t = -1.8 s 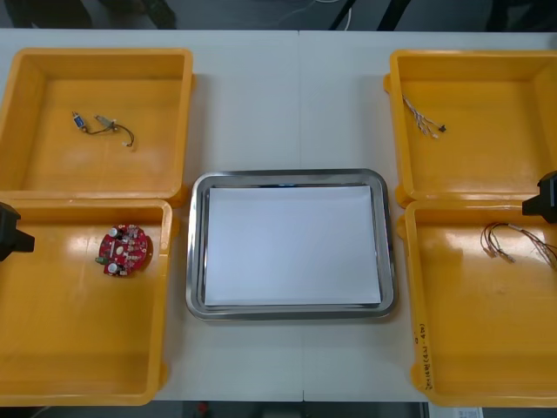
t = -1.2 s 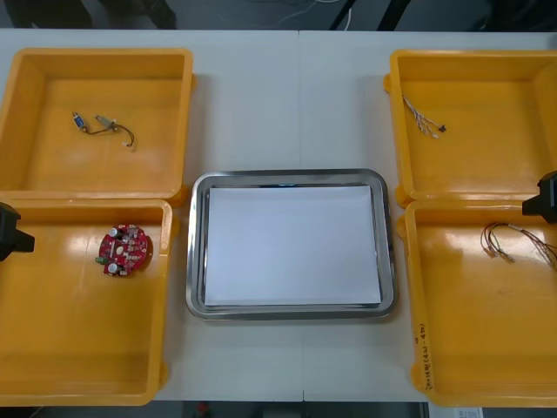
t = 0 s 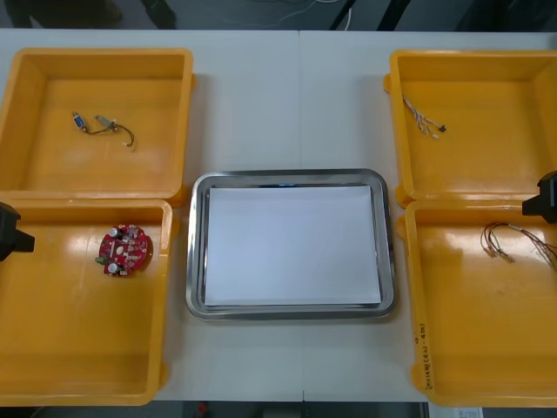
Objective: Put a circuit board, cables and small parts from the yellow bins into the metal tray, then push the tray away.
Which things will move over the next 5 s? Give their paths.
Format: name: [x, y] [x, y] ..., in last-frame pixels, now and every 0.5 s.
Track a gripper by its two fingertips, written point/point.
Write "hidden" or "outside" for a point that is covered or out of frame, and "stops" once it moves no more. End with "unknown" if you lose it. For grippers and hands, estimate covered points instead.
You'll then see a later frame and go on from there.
left gripper: [34, 240]/[33, 249] [34, 240]/[33, 249] [34, 240]/[33, 249] [34, 240]/[33, 249] [34, 240]/[33, 249] [34, 240]/[33, 249] [35, 242]/[34, 251] [57, 237]/[57, 246] [89, 234]/[88, 243] [110, 238]/[109, 246] [122, 244]/[122, 253]
right gripper: [522, 204]/[522, 212] [522, 204]/[522, 212] [522, 204]/[522, 212] [522, 204]/[522, 212] [522, 204]/[522, 212] [522, 204]/[522, 212] [524, 215]/[524, 224] [527, 252]/[527, 260] [526, 242]/[526, 251] [517, 238]/[516, 246] [505, 235]/[504, 243]

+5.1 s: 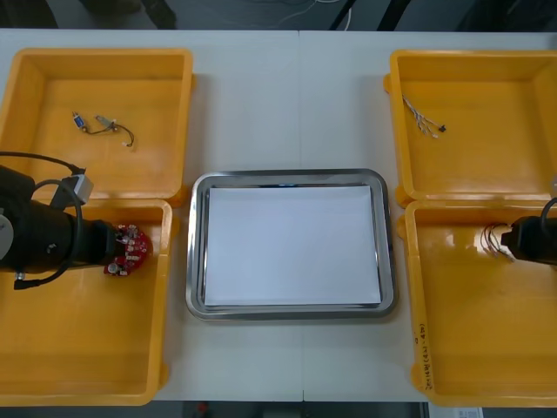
round red circuit board: [124, 251] [124, 251] [124, 251] [124, 252] [128, 253] [128, 253] [117, 258] [104, 268] [93, 281] [81, 295] [75, 303]
red and black wire harness: [519, 244] [519, 244] [519, 244] [519, 244] [519, 244] [520, 244] [516, 249] [512, 257] [512, 268] [512, 280] [511, 287]
left gripper: [124, 246]/[124, 254] [133, 250]/[132, 259] [138, 257]/[137, 264] [139, 259]/[137, 267] [136, 262]/[134, 270] [131, 264]/[130, 272] [119, 269]/[117, 277] [108, 279]/[106, 287] [100, 294]/[99, 302] [93, 308]/[92, 316] [85, 313]/[84, 322]
right gripper: [502, 235]/[501, 243] [492, 245]/[492, 252] [491, 254]/[490, 262] [486, 255]/[485, 263] [488, 259]/[487, 266] [490, 260]/[489, 267] [496, 264]/[495, 271] [501, 276]/[501, 283] [504, 297]/[504, 304] [507, 318]/[508, 326] [508, 333]/[510, 341]

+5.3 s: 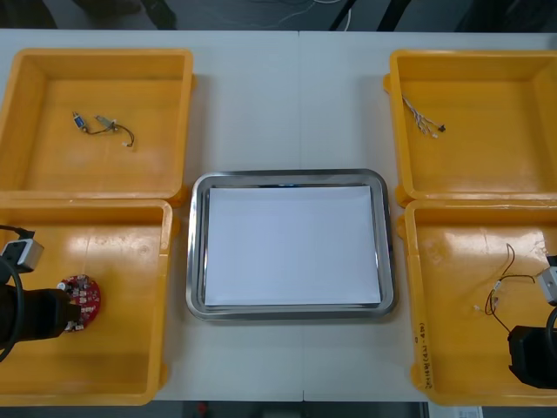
red and black wire harness: [511, 287] [496, 281] stops
left gripper: [80, 308]/[79, 318] [49, 292]/[48, 302] [23, 285]/[21, 296] [31, 288]/[27, 300] [29, 288]/[29, 303] [16, 282]/[30, 306] [20, 284]/[37, 314] [34, 292]/[49, 324] [41, 291]/[53, 323] [39, 294]/[49, 324] [45, 295]/[54, 325]
right gripper: [508, 336]/[509, 344] [500, 337]/[500, 349] [506, 314]/[505, 326] [507, 276]/[504, 288] [501, 255]/[504, 270] [489, 243]/[508, 267] [477, 241]/[502, 269] [464, 245]/[488, 273] [456, 249]/[479, 276] [456, 255]/[478, 283] [454, 258]/[474, 282]

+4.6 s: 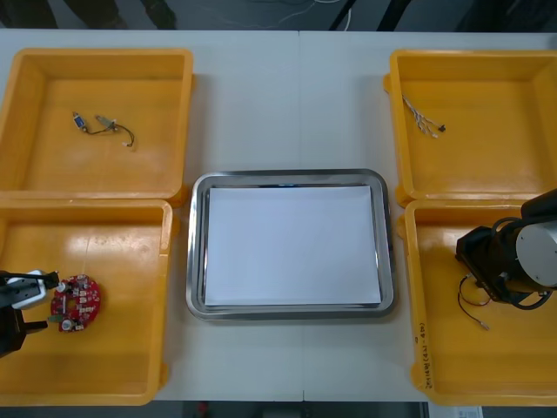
round red circuit board: [75, 303] [75, 303] [75, 303] [73, 297] [70, 290] stops
red and black wire harness: [496, 281] [495, 280] [492, 275] [517, 262] [543, 249] [550, 230] [507, 210] [445, 207] [436, 208] [438, 211] [437, 213]
left gripper: [38, 294]/[48, 325] [47, 295]/[56, 325] [50, 295]/[58, 322] [53, 297]/[59, 316] [56, 298]/[59, 310] [57, 299]/[59, 307] [54, 296]/[56, 305] [52, 286]/[54, 296] [43, 283]/[46, 292] [37, 278]/[42, 295] [33, 273]/[42, 301]
right gripper: [456, 257]/[478, 285] [453, 258]/[473, 281] [458, 266]/[464, 273] [494, 257]/[501, 264] [531, 248]/[538, 255] [542, 239]/[549, 246] [505, 226]/[512, 233] [452, 222]/[458, 229] [446, 223]/[453, 230] [449, 225]/[456, 232] [448, 227]/[455, 234]

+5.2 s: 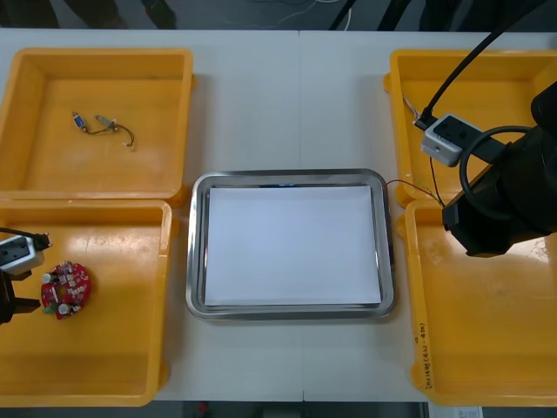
round red circuit board: [66, 290] [66, 290] [66, 290] [66, 290] [66, 290] [66, 290] [66, 290] [66, 290] [65, 289] [65, 286] [63, 269]
left gripper: [31, 272]/[41, 304] [31, 280]/[41, 310] [35, 293]/[44, 323] [41, 295]/[50, 325] [46, 291]/[55, 322] [49, 291]/[58, 322] [51, 294]/[59, 319] [55, 299]/[57, 308] [55, 298]/[57, 307] [53, 293]/[56, 303] [49, 275]/[52, 285]

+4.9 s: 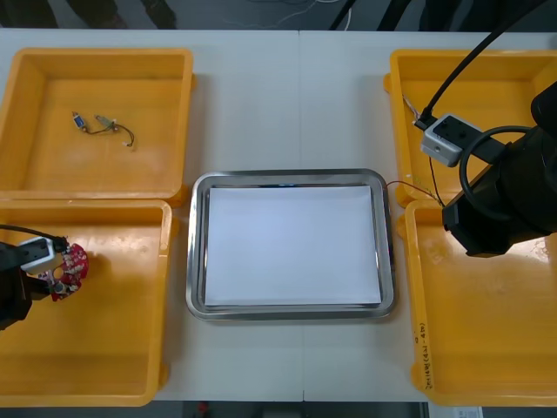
round red circuit board: [63, 272] [65, 257] [80, 242] [111, 230] [153, 220] [182, 225] [208, 235] [229, 246] [232, 258] [234, 264] [235, 265]
left gripper: [49, 278]/[52, 287] [49, 264]/[52, 274] [63, 252]/[68, 262] [96, 242]/[103, 252] [142, 233]/[151, 242] [172, 239]/[180, 246] [198, 249]/[206, 255] [221, 260]/[228, 266] [223, 270]/[230, 276] [219, 270]/[237, 285] [216, 262]/[238, 278]

